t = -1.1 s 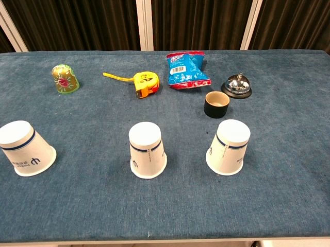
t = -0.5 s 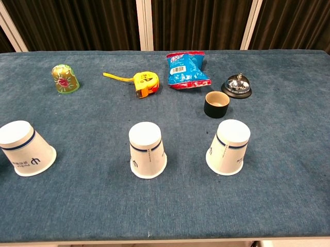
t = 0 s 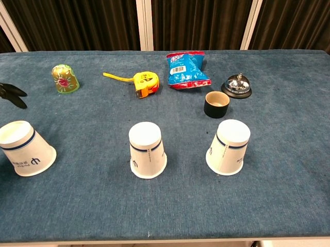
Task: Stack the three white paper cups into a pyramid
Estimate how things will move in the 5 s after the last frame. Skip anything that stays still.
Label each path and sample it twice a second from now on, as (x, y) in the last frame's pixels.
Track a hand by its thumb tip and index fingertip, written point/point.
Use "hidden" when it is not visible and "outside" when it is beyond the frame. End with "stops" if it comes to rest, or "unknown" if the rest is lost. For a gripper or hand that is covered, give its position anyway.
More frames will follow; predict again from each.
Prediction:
white paper cup with blue stripe: (27, 149) (28, 149) (51, 146) (87, 139) (105, 144) (110, 148) (109, 151) stops
white paper cup with blue stripe: (228, 147) (228, 147) (228, 147) (228, 147) (228, 147) (228, 147) (228, 147) (228, 147) (228, 147) (228, 144) (206, 103)
left robot hand: (0, 148)/(26, 108) (5, 153)/(28, 120) (31, 148)/(49, 119) (69, 140)/(85, 111) (91, 145)/(105, 117) (97, 149)/(109, 121) (80, 150)/(98, 111) (30, 121)/(48, 72) outside outside outside
right robot hand: outside outside outside outside outside outside outside (318, 123)/(298, 75) (265, 151)/(225, 108) (246, 144)/(219, 121) (223, 100)/(196, 74)

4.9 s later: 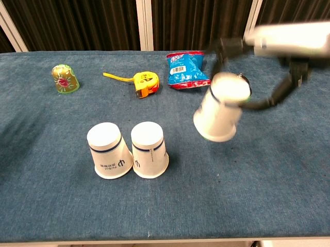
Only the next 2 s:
white paper cup with blue stripe: (221, 107) (145, 86) (121, 109) (115, 112) (117, 114)
right robot hand: (238, 105)/(212, 80) (163, 80)/(132, 52) (130, 104)/(103, 80) (124, 107)/(96, 84) (154, 77)/(107, 32)

